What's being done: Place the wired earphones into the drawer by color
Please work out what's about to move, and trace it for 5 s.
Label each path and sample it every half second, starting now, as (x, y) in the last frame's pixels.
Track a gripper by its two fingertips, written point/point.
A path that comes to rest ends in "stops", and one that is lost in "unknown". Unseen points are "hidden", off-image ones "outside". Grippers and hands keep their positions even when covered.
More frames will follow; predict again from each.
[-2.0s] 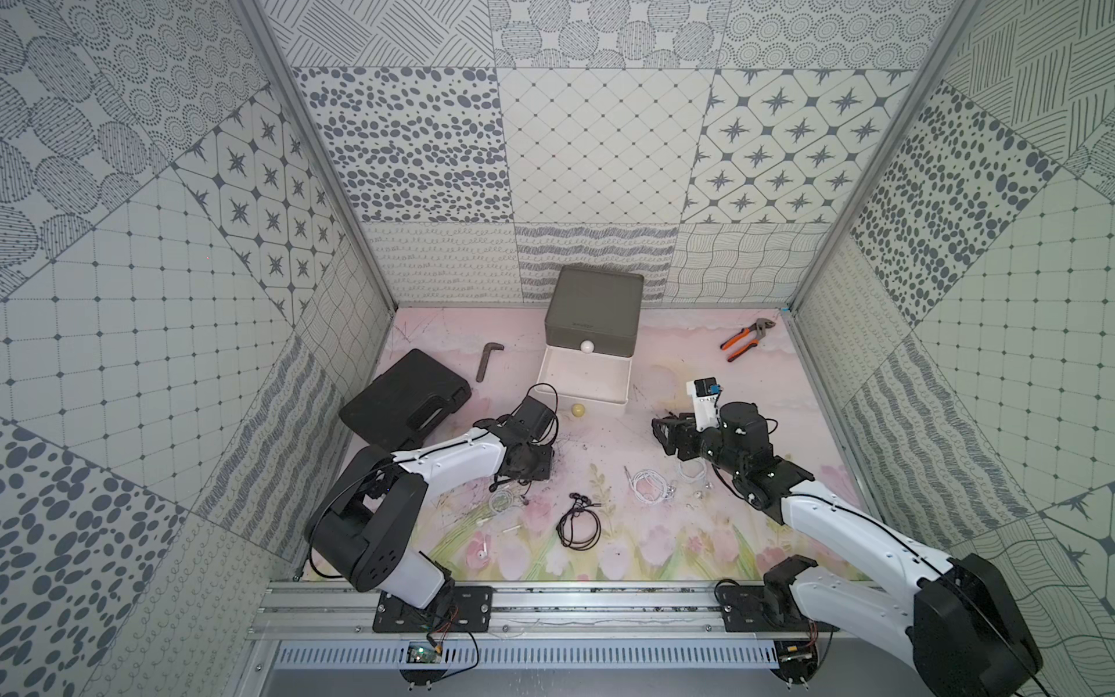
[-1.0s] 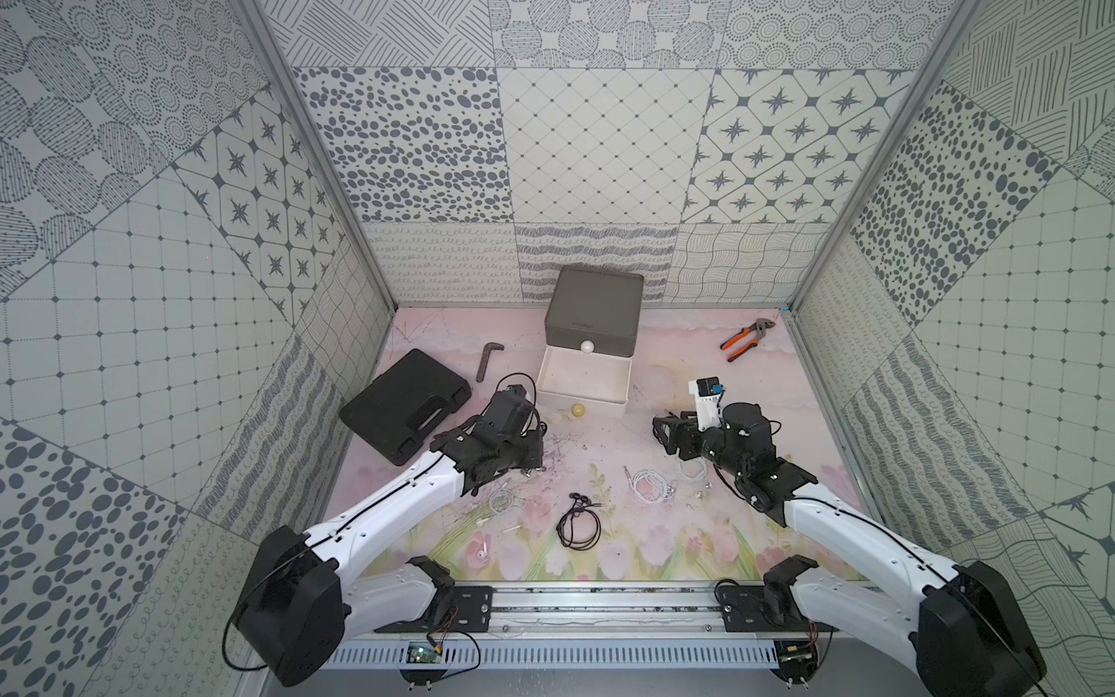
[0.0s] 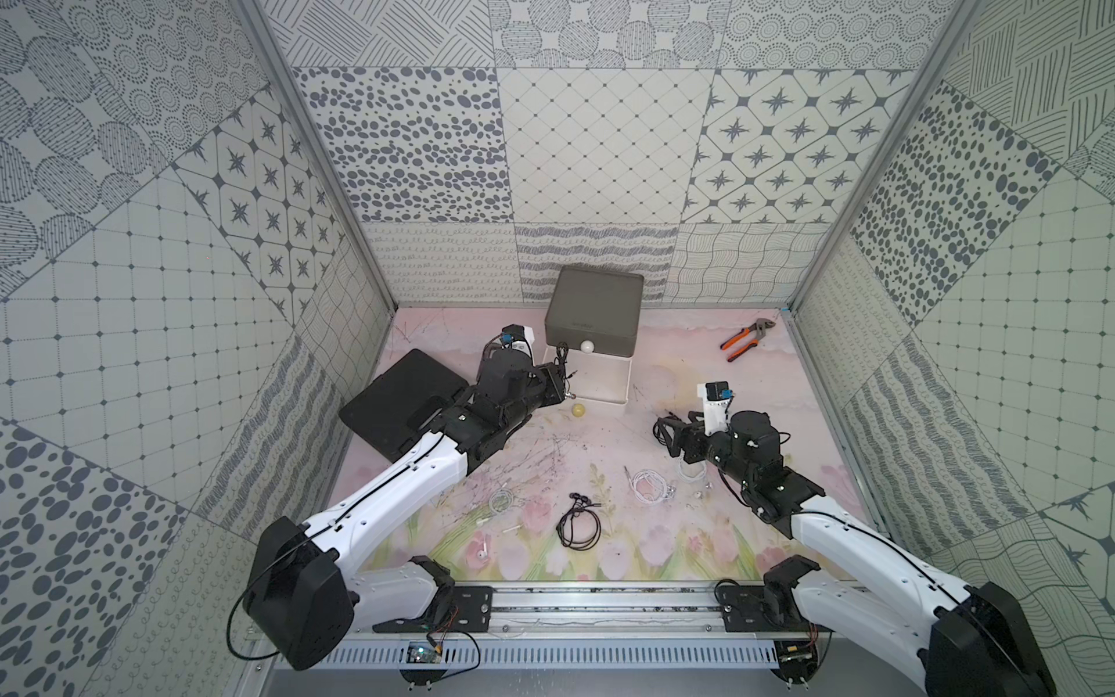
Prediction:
left gripper: (563, 376)/(564, 382) (570, 362)/(571, 368) (571, 368)/(573, 373) (564, 354)/(577, 371) (535, 378)/(556, 387) (520, 437)/(539, 435) (516, 448)/(535, 444) (508, 448)/(526, 441) stops
right gripper: (660, 423)/(676, 416) (660, 423)/(676, 416) (660, 423)/(676, 416) (659, 423)/(674, 416) (631, 444)/(653, 437) (583, 506)/(596, 497) (558, 534)/(566, 515) (553, 541)/(557, 521) (550, 537)/(552, 522) (552, 533)/(553, 524) (555, 529)/(556, 523)

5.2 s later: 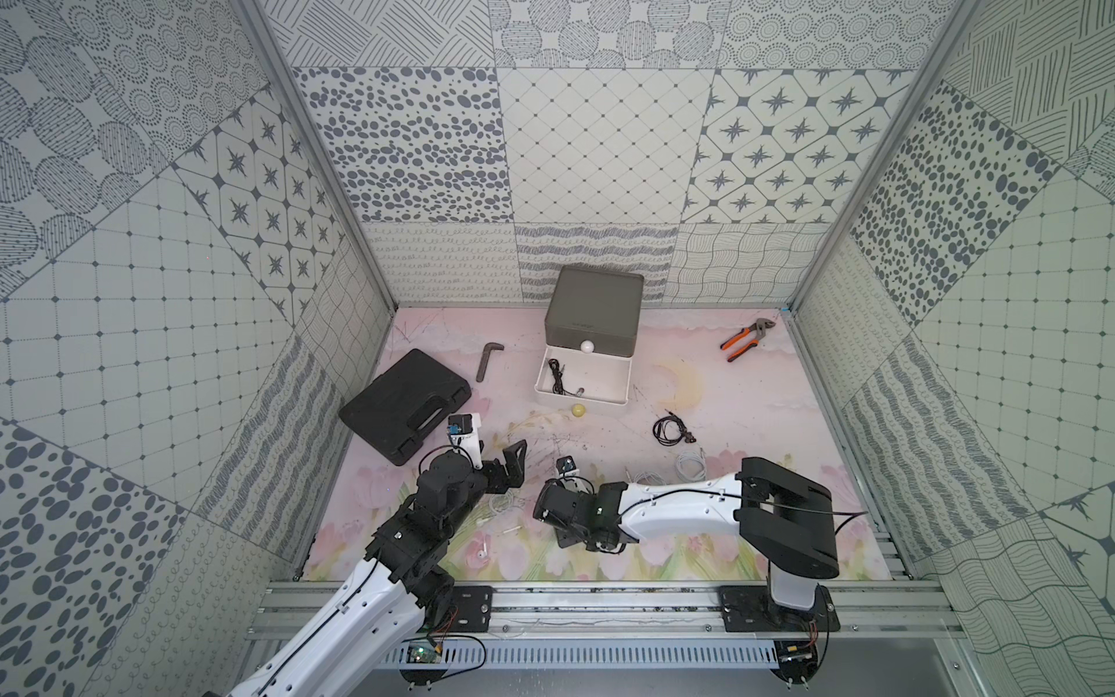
left gripper: (507, 448)/(524, 441) (507, 448)/(524, 441) (507, 448)/(525, 441) (507, 448)/(526, 441) (508, 448)/(526, 442) (509, 449)/(526, 443) (510, 450)/(527, 443) (512, 450)/(529, 444) (520, 445)/(538, 442) (530, 440)/(549, 438) (540, 435)/(561, 435)
right gripper: (556, 528)/(557, 523) (564, 521)/(566, 516) (568, 471)/(571, 466) (572, 421)/(576, 417) (567, 390)/(572, 387) (567, 385)/(573, 381) (568, 384)/(574, 378) (568, 385)/(576, 375) (597, 396)/(605, 385) (633, 410)/(640, 398) (669, 424)/(676, 410)

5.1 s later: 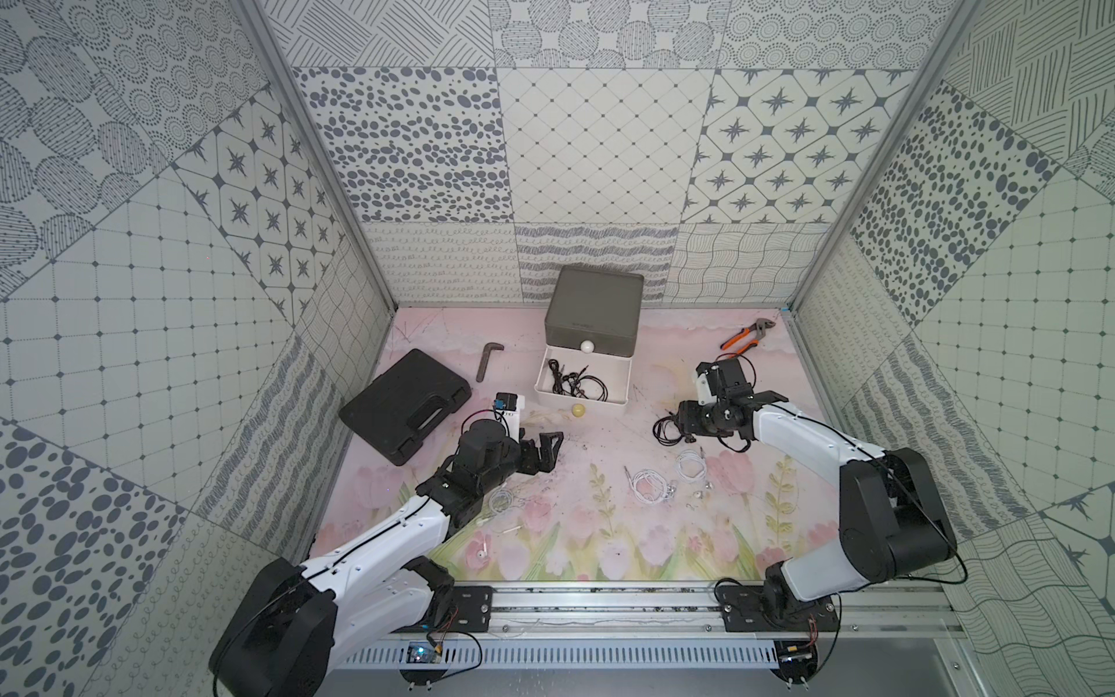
black wired earphones: (672, 429) (672, 428) (671, 427) (671, 426) (672, 419) (658, 403) (624, 384) (596, 375) (594, 378) stops
right gripper: (676, 427)/(683, 413) (676, 426)/(682, 415) (676, 424)/(682, 418) (676, 423)/(681, 419) (679, 415)/(683, 411) (669, 400)/(673, 395) (636, 382)/(639, 376) (606, 375)/(609, 369) (600, 381)/(603, 374) (599, 387)/(606, 373) (624, 382)/(636, 370)

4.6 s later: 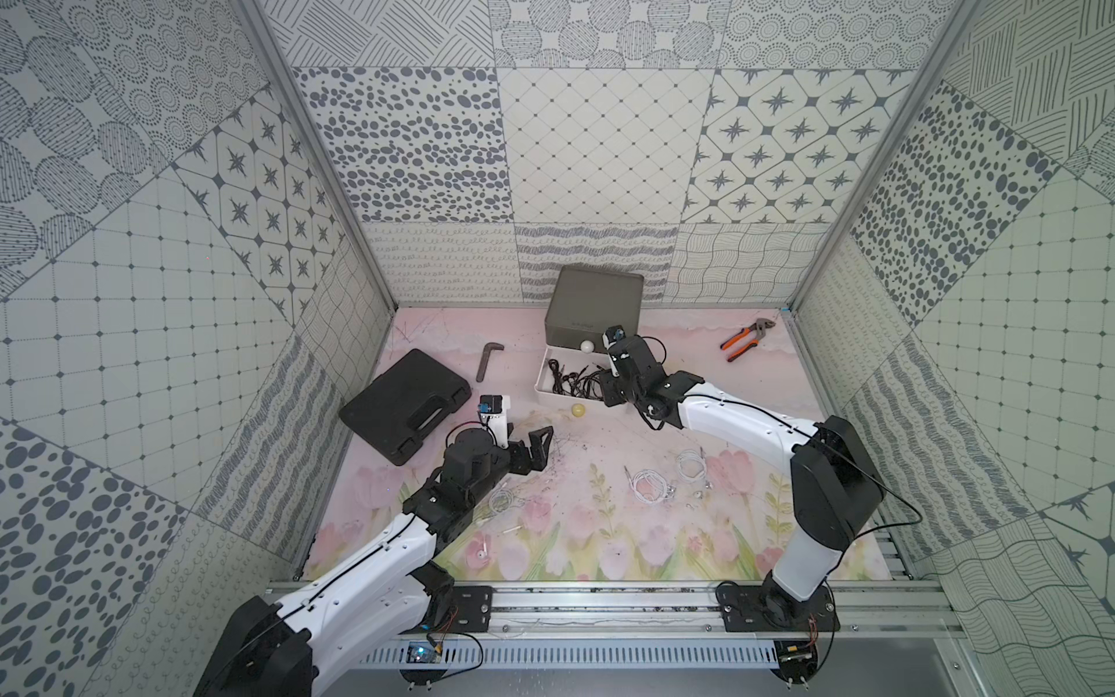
white drawer with yellow knob: (584, 378) (584, 378) (584, 378) (584, 378) (584, 378) (585, 376) (586, 370) (588, 363) (590, 356) stops
left gripper: (531, 432)/(552, 427) (535, 430)/(557, 429) (544, 421)/(568, 425) (561, 413)/(581, 421) (567, 405)/(584, 412) (569, 399)/(585, 405) (572, 391)/(587, 396) (575, 379)/(591, 384) (579, 366)/(593, 370) (581, 360)/(595, 363) (575, 370)/(590, 375)
right gripper: (599, 389)/(606, 373) (631, 380)/(643, 369) (669, 403)/(687, 400) stops

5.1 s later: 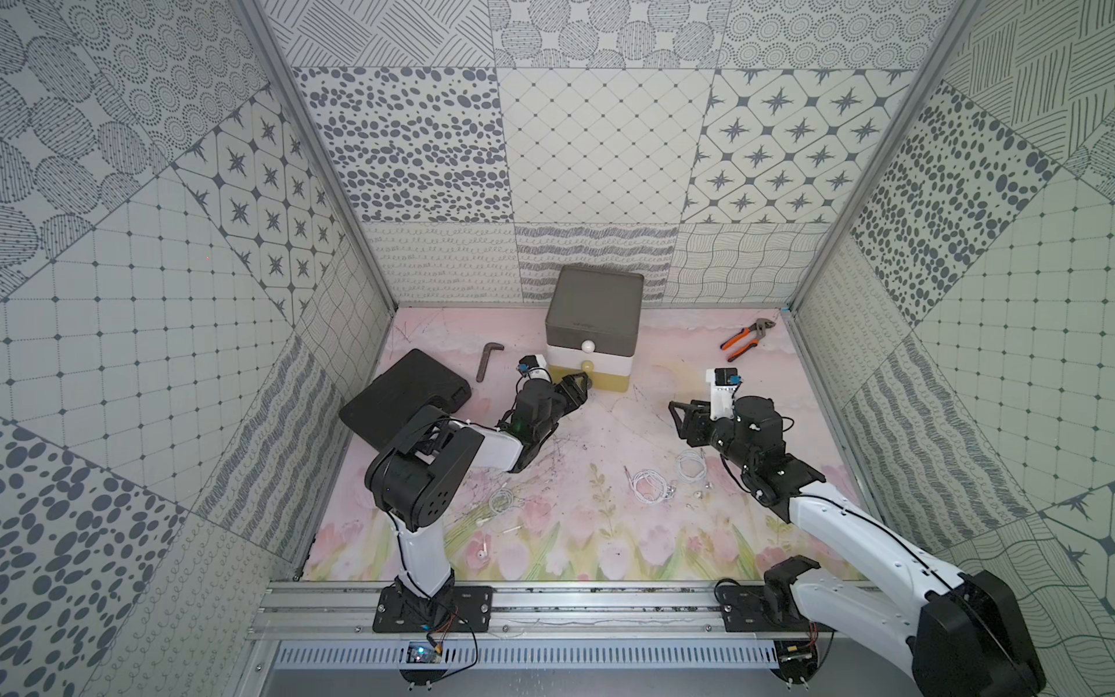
yellow drawer with gray knob: (591, 366) (591, 366) (591, 366) (591, 366) (590, 370) (586, 381) (584, 396) (584, 403) stops
left gripper: (573, 373)/(589, 378) (573, 380)/(591, 383) (577, 378)/(592, 382) (579, 381)/(592, 383) (579, 387)/(591, 388) (577, 401)/(590, 403) (573, 420)/(585, 422) (568, 429)/(582, 431) (557, 431)/(575, 432) (546, 433)/(569, 433) (532, 441)/(556, 441)
right gripper: (669, 403)/(690, 403) (669, 403)/(690, 403) (671, 403)/(692, 401) (671, 403)/(692, 401) (670, 403)/(691, 402) (669, 403)/(690, 403) (670, 407)/(690, 405) (676, 420)/(692, 416) (683, 439)/(695, 431) (691, 458)/(697, 446) (695, 468)/(698, 457)

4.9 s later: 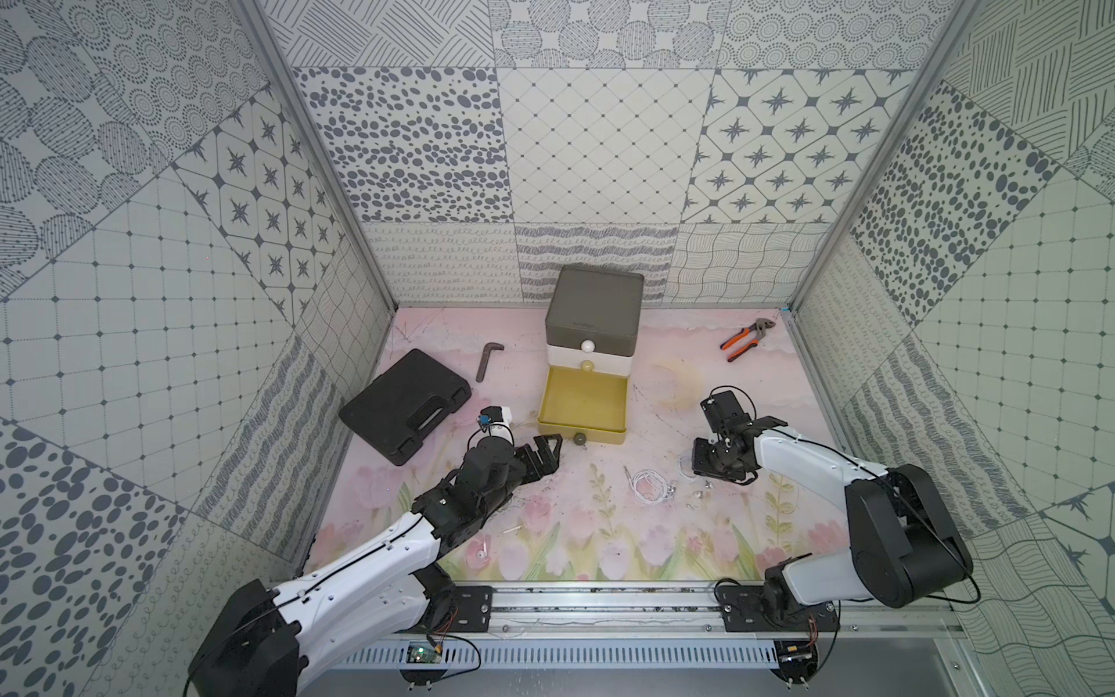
white wired earphones: (693, 470) (693, 470) (687, 456) (664, 427) (613, 405) (595, 404) stops
left gripper: (537, 437)/(561, 437) (519, 452)/(541, 450) (512, 457)/(533, 453) (508, 459)/(529, 455) (505, 463)/(525, 459) (502, 466)/(523, 463) (500, 471)/(519, 469) (506, 485)/(524, 486) (511, 499)/(529, 500) (511, 508)/(528, 508) (510, 512)/(526, 510)
right gripper: (695, 469)/(699, 457) (694, 465)/(697, 460) (693, 455)/(695, 449) (676, 428)/(678, 422) (624, 406)/(627, 401) (602, 407)/(606, 402) (599, 415)/(602, 402) (626, 425)/(629, 410) (644, 432)/(647, 418) stops

